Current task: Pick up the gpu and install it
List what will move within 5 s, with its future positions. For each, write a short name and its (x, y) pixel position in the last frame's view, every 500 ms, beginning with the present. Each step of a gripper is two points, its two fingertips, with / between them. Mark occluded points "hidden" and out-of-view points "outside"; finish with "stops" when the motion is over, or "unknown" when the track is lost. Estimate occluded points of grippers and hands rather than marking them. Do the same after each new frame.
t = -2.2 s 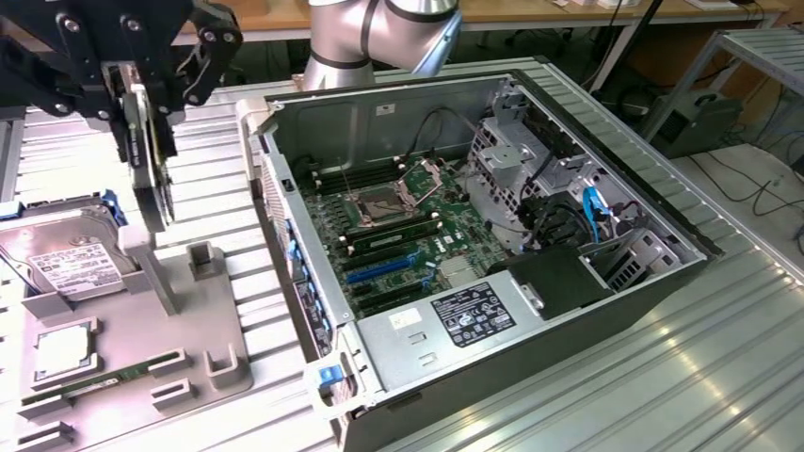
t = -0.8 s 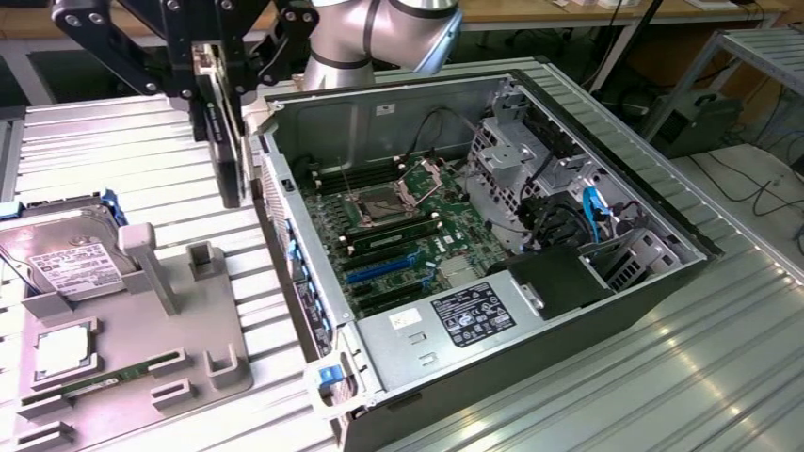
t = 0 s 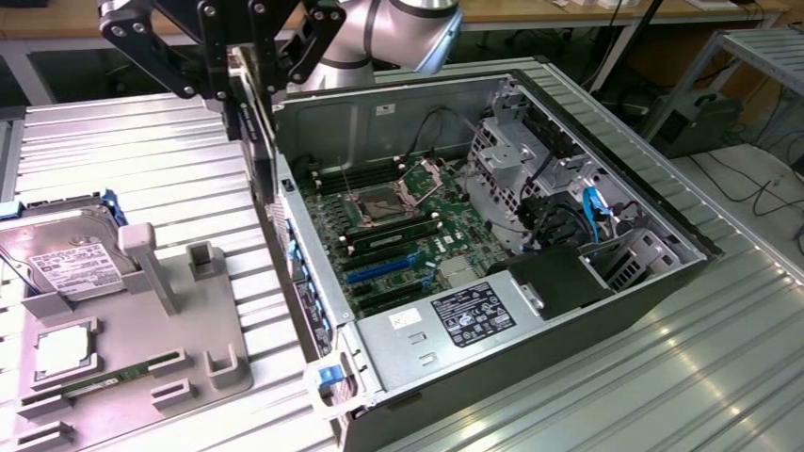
graphics card with black fan: (255, 127) (269, 126) (282, 125) (294, 124) (305, 124) (316, 123) (326, 121) (337, 120) (349, 118) (359, 117) (367, 116)
gripper: (264, 127)/(239, 131) (279, 126)/(254, 130) (290, 125)/(267, 129) (301, 124)/(277, 128) (313, 122)/(290, 126) (323, 121)/(301, 125) (333, 119)/(311, 123) (341, 119)/(319, 123) (352, 118)/(331, 122) (360, 117)/(339, 121) (368, 117)/(347, 121)

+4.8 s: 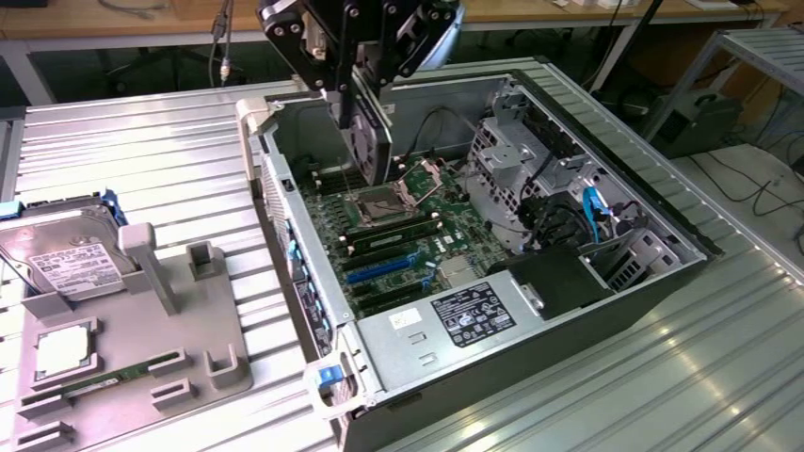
graphics card with black fan: (364, 117) (371, 116) (378, 115) (384, 114) (390, 113) (396, 113) (402, 112) (411, 111) (421, 110) (432, 109) (439, 108)
gripper: (365, 117)/(344, 121) (373, 116)/(352, 120) (379, 116)/(359, 120) (384, 116)/(365, 119) (390, 115)/(371, 119) (395, 115)/(376, 119) (401, 114)/(382, 118) (411, 113)/(392, 117) (419, 112)/(401, 116) (429, 111)/(411, 114) (437, 110)/(419, 113)

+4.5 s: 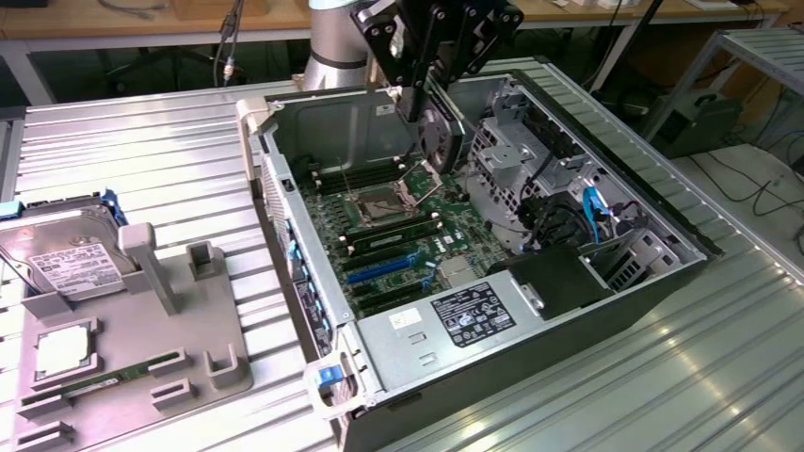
graphics card with black fan: (432, 109) (439, 108) (446, 107) (452, 106) stops
gripper: (429, 111)/(411, 114) (437, 110)/(419, 113) (443, 109)/(425, 112) (449, 108)/(432, 111) (453, 107)/(436, 111) stops

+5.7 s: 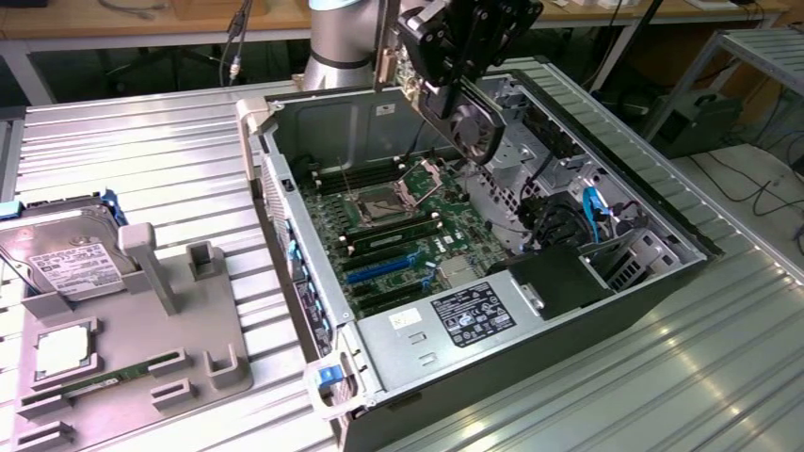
graphics card with black fan: (454, 103) (452, 102) (450, 101) (448, 100) (445, 99) (442, 98) (438, 97) (434, 97) (430, 97) stops

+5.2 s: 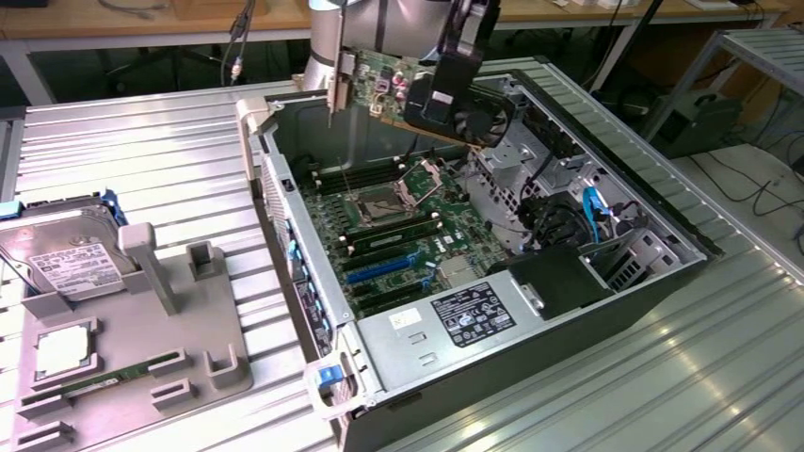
graphics card with black fan: (423, 97) (421, 97) (419, 98) (418, 100) (418, 102) (417, 104) (416, 106) (419, 110) (421, 113) stops

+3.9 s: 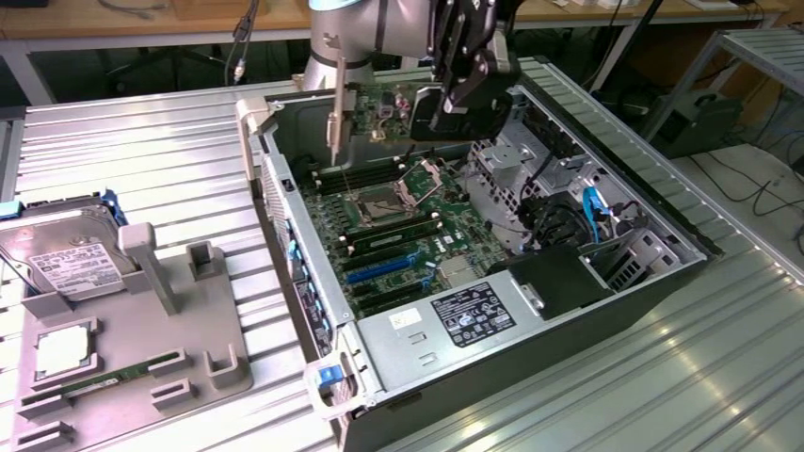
graphics card with black fan: (421, 113) (421, 115) (421, 117) (421, 119) (421, 121) (421, 124) (420, 127) (419, 130) (417, 136) (415, 142) (413, 149)
gripper: (436, 113)/(442, 126) (438, 115)/(444, 128) (436, 117)/(442, 130) (434, 116)/(441, 129) (433, 118)/(440, 131) (434, 120)/(442, 132) (433, 122)/(441, 135) (432, 126)/(440, 139) (431, 132)/(439, 144) (429, 139)/(437, 151) (428, 145)/(435, 157)

